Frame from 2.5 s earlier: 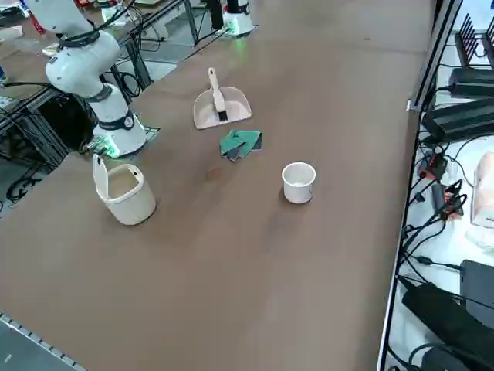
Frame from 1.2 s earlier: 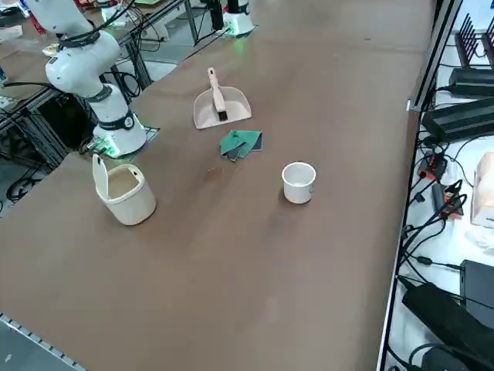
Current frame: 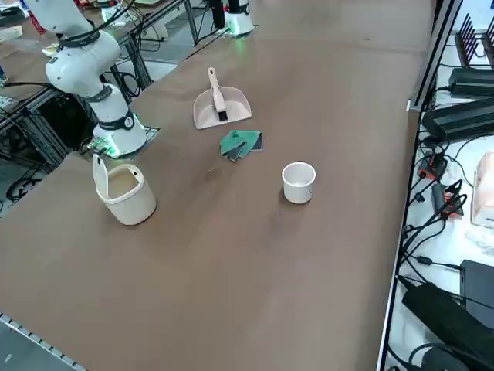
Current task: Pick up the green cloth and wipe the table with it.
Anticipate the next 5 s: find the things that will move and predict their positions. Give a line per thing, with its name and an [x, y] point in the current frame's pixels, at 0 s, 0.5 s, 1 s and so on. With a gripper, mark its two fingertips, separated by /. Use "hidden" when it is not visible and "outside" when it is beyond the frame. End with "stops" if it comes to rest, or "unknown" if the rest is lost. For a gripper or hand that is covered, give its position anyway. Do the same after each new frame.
gripper: [219, 28]/[235, 13] [222, 39]/[237, 24] [237, 70]/[247, 55] [240, 100]/[251, 86] [233, 122]/[243, 108] [227, 136]/[237, 123] [226, 140]/[237, 127] [226, 143]/[236, 129] [227, 145]/[236, 134] [233, 141]/[234, 139] [238, 132]/[238, 131]

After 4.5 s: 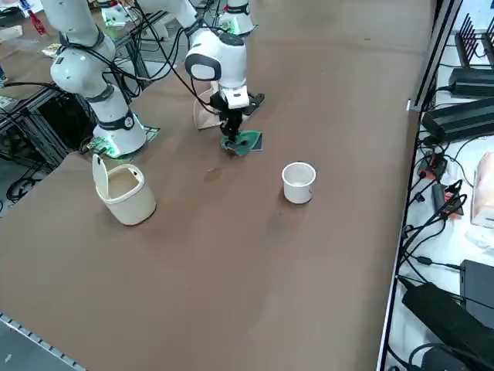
green cloth: [242, 142] [246, 141] [227, 145] [207, 149] [208, 160] [209, 171] [217, 169] [226, 157] [228, 154] [217, 169] [201, 190]
gripper: [233, 141]/[234, 139] [238, 132]/[238, 131] [227, 122]/[228, 121] [207, 138]/[208, 137] [198, 156]/[199, 156] [211, 170]/[211, 169] [224, 165]/[225, 164] [237, 144]/[238, 144] [237, 146]/[237, 145] [218, 174]/[218, 173] [194, 204]/[195, 203]

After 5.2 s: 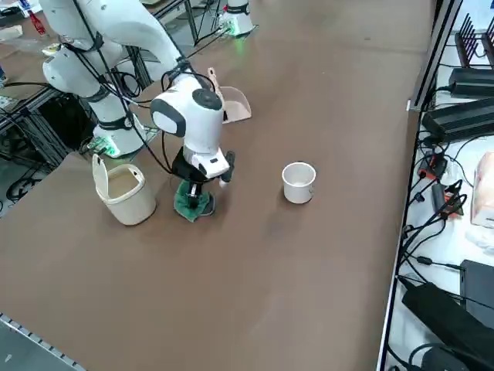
green cloth: [194, 201] [209, 175] [225, 150] [228, 148] [222, 168] [219, 180] [227, 164] [234, 148] [244, 134] [256, 119] [263, 114]
gripper: [194, 205]/[194, 204] [217, 171]/[217, 170] [237, 140]/[238, 139] [241, 142]/[241, 141] [219, 183]/[219, 182] [220, 201]/[221, 200] [236, 168]/[237, 167] [245, 141]/[245, 140] [249, 118]/[250, 118] [258, 102]/[259, 101] [265, 93]/[266, 93]

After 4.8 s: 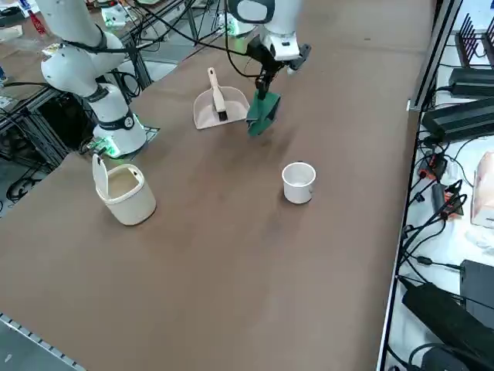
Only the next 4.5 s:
gripper: [262, 97]/[263, 96] [267, 92]/[268, 92] [264, 103]/[264, 102] [257, 117]/[261, 112] [260, 111]/[269, 99] [263, 92]/[275, 80] [257, 77]/[267, 63] [238, 64]/[247, 49] [231, 53]/[242, 37] [225, 46]/[239, 29]

